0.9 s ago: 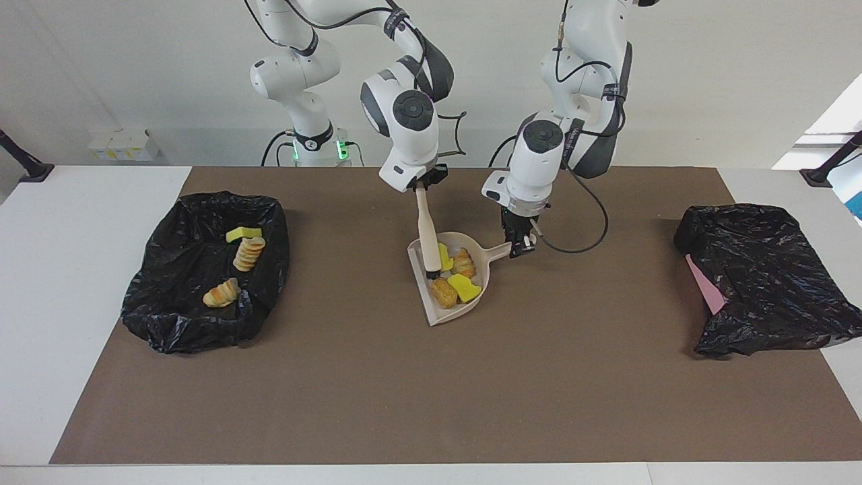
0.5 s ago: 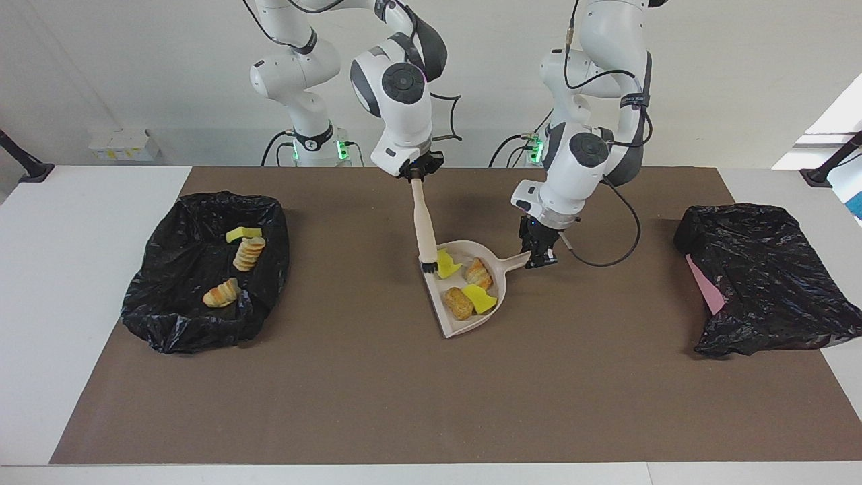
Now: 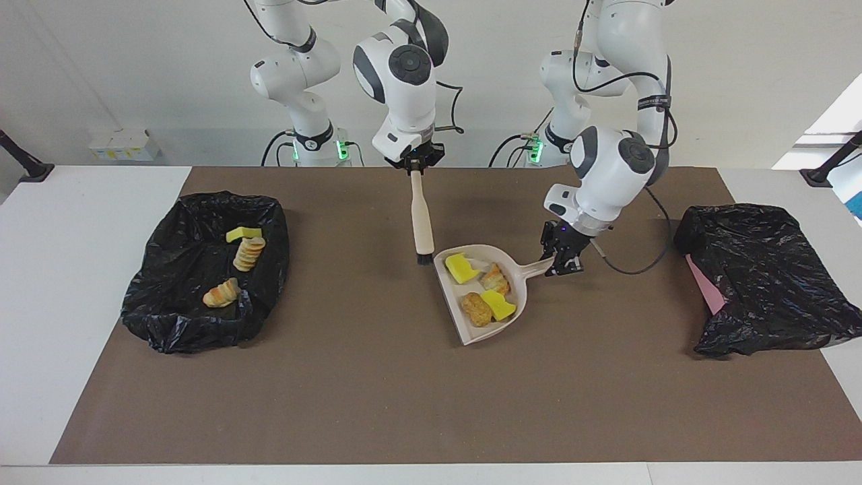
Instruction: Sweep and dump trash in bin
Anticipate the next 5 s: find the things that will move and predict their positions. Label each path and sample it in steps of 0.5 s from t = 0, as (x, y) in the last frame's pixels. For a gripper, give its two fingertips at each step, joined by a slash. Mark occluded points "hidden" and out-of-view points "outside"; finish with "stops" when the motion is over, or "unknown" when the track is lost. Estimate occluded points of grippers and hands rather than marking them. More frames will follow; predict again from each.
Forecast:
beige dustpan: (482, 290) (522, 275) (575, 265) (651, 257) (732, 241) (791, 241) (816, 243) (827, 238) (823, 233) (782, 239) (709, 260)
beige brush with black bristles: (422, 217) (441, 193) (455, 183) stops
yellow sponge piece: (461, 268) (499, 250) (550, 238) (625, 231) (704, 220) (744, 224) (754, 234) (759, 240) stops
yellow sponge piece: (498, 304) (538, 292) (591, 283) (670, 273) (752, 256) (801, 259) (790, 281) (778, 292) stops
striped croissant: (494, 280) (534, 266) (585, 255) (660, 246) (742, 230) (783, 235) (770, 258) (758, 269) stops
brown breaded nugget: (475, 309) (513, 295) (565, 285) (643, 276) (723, 260) (767, 265) (755, 284) (743, 292) stops
robot's left gripper: (543, 264)/(549, 275) (584, 253)/(590, 265) (646, 241)/(653, 254) (717, 231)/(726, 243) (810, 204)/(821, 215) outside outside outside outside (841, 163)/(861, 170) (737, 186)/(755, 191)
robot's right gripper: (410, 173)/(420, 173) (428, 151)/(438, 151) (449, 149)/(458, 149) (450, 160)/(458, 160) (450, 157)/(461, 157) (444, 156)/(468, 157) (424, 167)/(456, 170) (358, 170)/(395, 177) (281, 151)/(325, 157) (234, 158)/(279, 166) (215, 160)/(259, 171)

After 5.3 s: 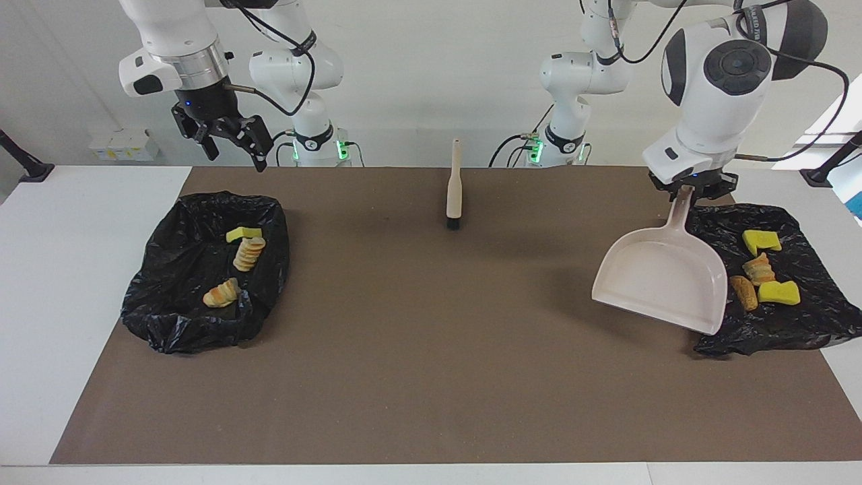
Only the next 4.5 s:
beige dustpan: (661, 273) (566, 277) (495, 286) (457, 301) (450, 304) stops
robot's left gripper: (671, 199)/(689, 202) (563, 205)/(579, 206) (495, 215)/(509, 217) (451, 245)/(464, 247) (446, 238)/(479, 242) (497, 250)/(537, 252) (577, 247)/(618, 248) (639, 227)/(683, 231) (657, 198)/(703, 201) (661, 185)/(709, 188)

